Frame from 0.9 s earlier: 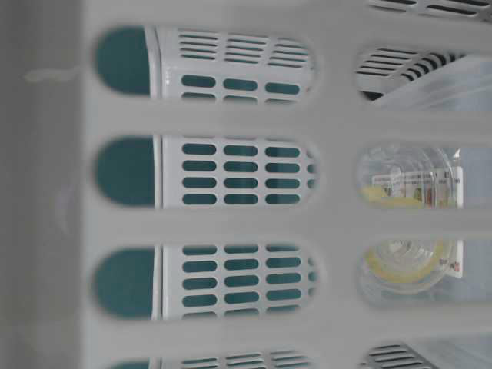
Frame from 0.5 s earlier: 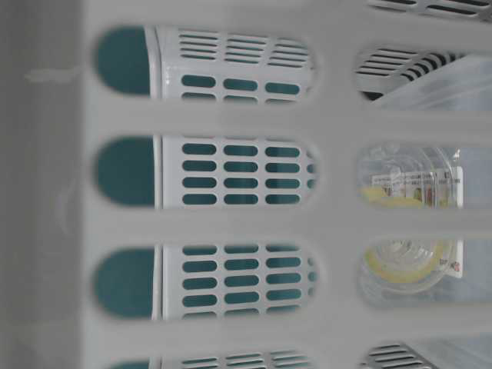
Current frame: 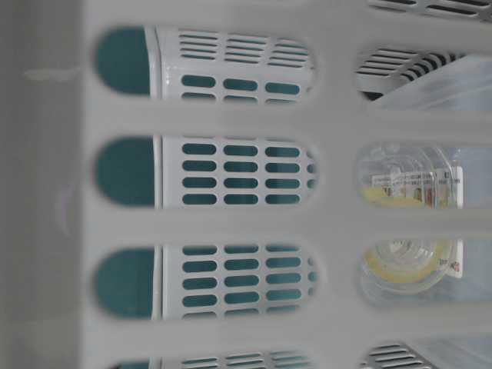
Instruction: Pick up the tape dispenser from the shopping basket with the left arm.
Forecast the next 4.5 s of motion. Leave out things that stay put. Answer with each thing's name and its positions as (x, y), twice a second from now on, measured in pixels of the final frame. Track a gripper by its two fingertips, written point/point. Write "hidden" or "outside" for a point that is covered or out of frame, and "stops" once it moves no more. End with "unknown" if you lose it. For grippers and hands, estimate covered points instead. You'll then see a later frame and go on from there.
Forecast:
clear tape dispenser with yellow tape: (406, 218) (406, 218) (357, 221) (306, 223) (68, 211) (71, 212) (75, 213) (80, 213) stops
black robot gripper: (118, 366)/(104, 358) (277, 271)/(266, 249) (292, 263)/(280, 242) (304, 257)/(292, 237) (58, 244)/(51, 226) (63, 246)/(55, 228) (67, 246)/(59, 228) (72, 247)/(64, 228) stops

